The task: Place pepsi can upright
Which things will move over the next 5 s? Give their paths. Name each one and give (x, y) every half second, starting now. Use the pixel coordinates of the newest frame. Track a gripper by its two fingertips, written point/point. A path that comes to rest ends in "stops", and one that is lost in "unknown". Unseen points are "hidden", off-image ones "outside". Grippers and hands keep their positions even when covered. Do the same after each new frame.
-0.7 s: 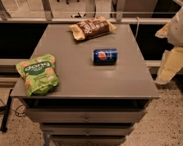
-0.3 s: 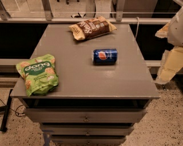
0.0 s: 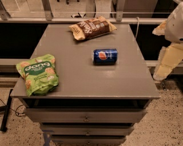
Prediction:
blue pepsi can: (105, 56) (105, 56) (105, 56) (105, 56) (105, 56) (106, 54) (107, 53) (110, 50) (117, 45) (122, 41) (119, 40)
robot gripper: (157, 78)/(154, 32) (136, 63)/(135, 26) (117, 59)/(118, 26) (102, 61)/(105, 30) (95, 67)/(99, 38) (97, 64)/(100, 41) (99, 61)/(102, 43) (102, 57)/(105, 43) (108, 49)/(111, 37) (112, 43)/(115, 32) (111, 38)/(114, 30)

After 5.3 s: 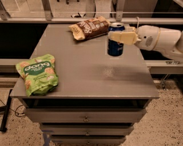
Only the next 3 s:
blue pepsi can: (116, 39) (110, 44) (107, 50) (106, 55) (104, 59) (104, 60) (106, 62)
robot gripper: (110, 35)/(112, 29) (104, 40)/(107, 33) (101, 48)/(104, 40) (100, 54)/(103, 45) (98, 58)/(102, 49) (98, 62)/(103, 49) (100, 69)/(107, 46)

